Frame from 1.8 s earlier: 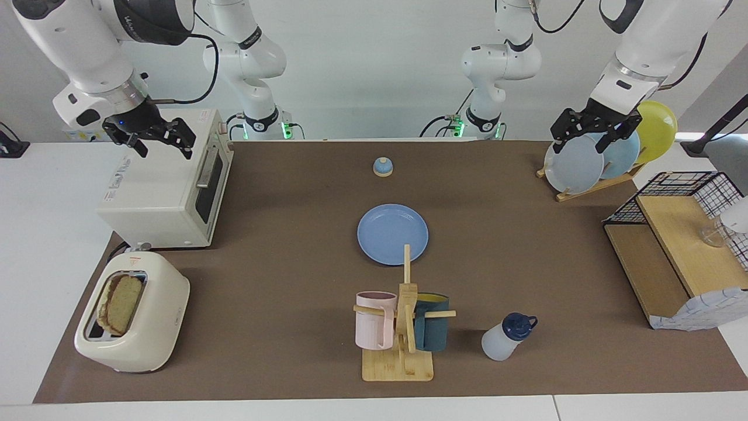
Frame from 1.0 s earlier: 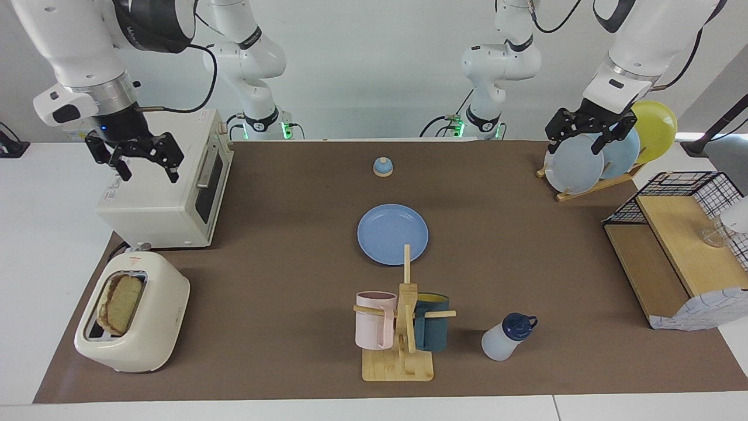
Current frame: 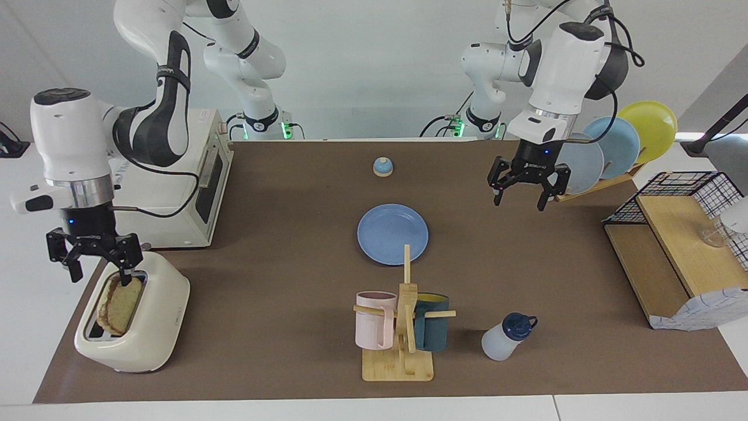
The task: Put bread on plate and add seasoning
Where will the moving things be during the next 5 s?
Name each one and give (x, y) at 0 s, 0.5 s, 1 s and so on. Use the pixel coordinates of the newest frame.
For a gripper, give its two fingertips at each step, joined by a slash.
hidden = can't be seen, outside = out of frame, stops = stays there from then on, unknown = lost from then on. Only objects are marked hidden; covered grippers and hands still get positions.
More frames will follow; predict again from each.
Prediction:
slice of bread: (120, 305) (120, 305) (117, 282) (181, 230) (296, 200) (383, 194) (396, 215) (390, 221) (385, 223) (382, 225) (381, 228)
seasoning bottle with blue cap: (506, 337) (506, 337) (506, 337) (506, 337) (506, 337) (506, 337) (509, 339) (517, 342) (535, 343) (546, 340) (550, 315)
robot's left gripper: (499, 205)/(539, 210) (467, 250)/(503, 249) (467, 302)/(501, 298) (479, 326)/(513, 321) (489, 336)/(523, 329) (488, 340)/(523, 334) (489, 349)/(523, 343) (499, 353)/(520, 349) (521, 357)/(540, 353) (532, 352)/(551, 349) (545, 333)/(565, 334)
robot's right gripper: (79, 281)/(126, 285) (97, 292)/(121, 294) (102, 273)/(106, 273) (174, 197)/(178, 196) (288, 187)/(291, 187) (378, 179)/(381, 178) (392, 204)/(395, 204) (382, 211)/(385, 211) (367, 213)/(370, 213) (358, 213)/(377, 211) (336, 212)/(368, 210)

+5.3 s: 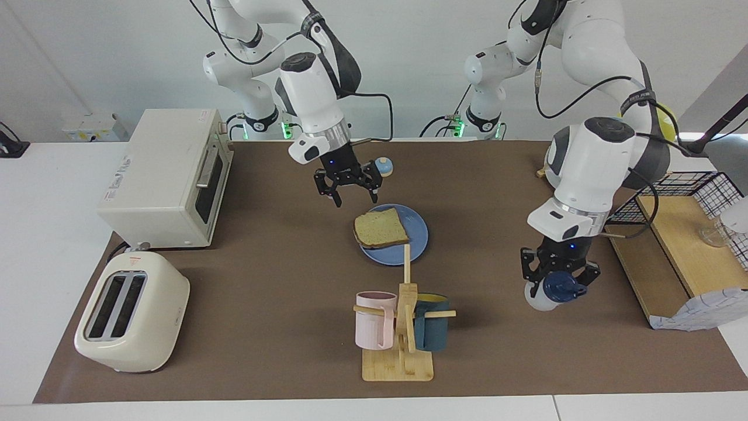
seasoning bottle with blue cap: (554, 290) (515, 224) (471, 184) (452, 177) stops
robot's left gripper: (538, 298)/(561, 303) (513, 216)/(530, 229) (464, 184)/(472, 198) (454, 179)/(461, 192) stops
robot's right gripper: (341, 207)/(375, 203) (347, 179)/(381, 174) (367, 146)/(395, 142) (390, 139)/(412, 135) (406, 151)/(422, 148) (414, 157)/(429, 154) (415, 157)/(428, 154) stops

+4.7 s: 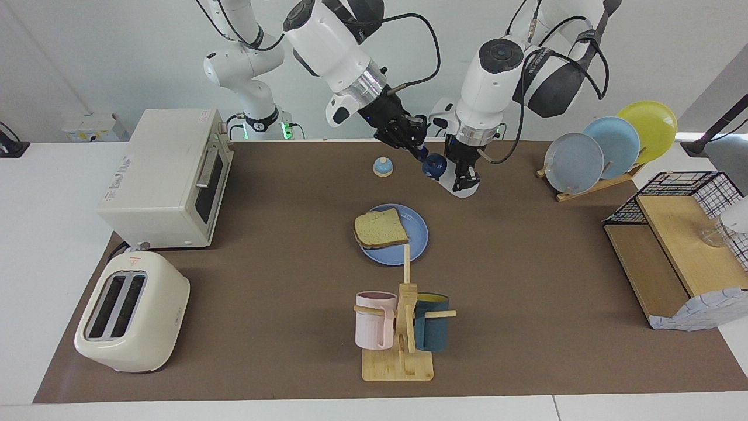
seasoning bottle with blue cap: (451, 175) (450, 174) (450, 174) (450, 174) (451, 175) (451, 181) (443, 189) (432, 200) (430, 208) (439, 212) (437, 215)
robot's left gripper: (451, 176)/(457, 191) (450, 176)/(457, 190) (450, 176)/(457, 190) (450, 176)/(457, 190) (450, 176)/(457, 190) (454, 180)/(460, 193) (447, 191)/(452, 203) (439, 201)/(443, 213) (440, 208)/(443, 220) (452, 211)/(454, 223) (455, 210)/(457, 222)
robot's right gripper: (422, 156)/(426, 156) (420, 157)/(424, 157) (416, 158)/(419, 157) (406, 159)/(422, 157) (341, 185)/(372, 183) (241, 180)/(278, 180) (179, 151)/(220, 153) (174, 154)/(214, 156) (168, 159)/(208, 160) (165, 160)/(205, 162) (162, 157)/(202, 159)

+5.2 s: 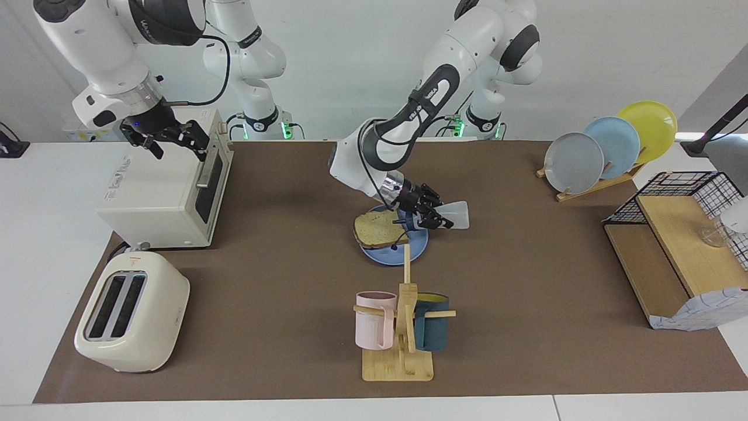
seasoning bottle with blue cap: (436, 216) (424, 213) (449, 224) (439, 219) (431, 215) (439, 217) (428, 208) (459, 202) (499, 250) (523, 298) (523, 333)
robot's left gripper: (450, 215)/(451, 227) (439, 213)/(436, 223) (465, 224)/(461, 233) (442, 215)/(436, 223) (459, 219)/(454, 229) (452, 217)/(446, 226) (442, 208)/(442, 216) (463, 206)/(477, 212) (489, 256)/(512, 259) (509, 307)/(531, 310) (511, 345)/(531, 349)

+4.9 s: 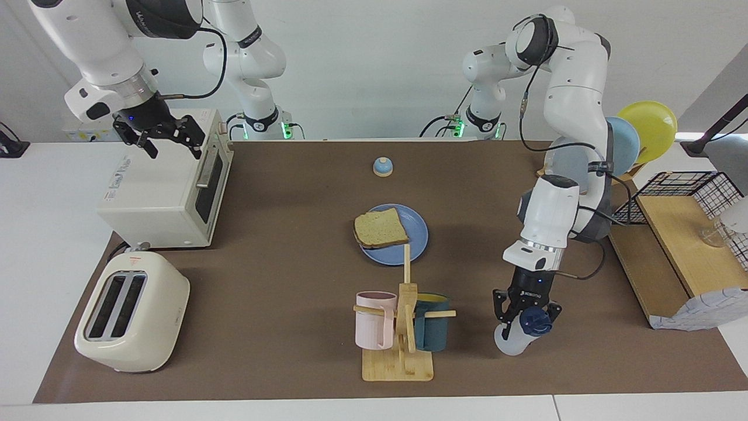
seasoning bottle with blue cap: (522, 331) (526, 339) (520, 344) stops
robot's left gripper: (509, 338)/(529, 342) (513, 348)/(533, 352) (508, 352)/(527, 357) (510, 353)/(528, 358) (499, 346)/(534, 356) (511, 337)/(549, 346) (512, 295)/(551, 303) (502, 259)/(543, 264) (520, 233)/(566, 236) (593, 194)/(637, 191) (590, 180)/(634, 176)

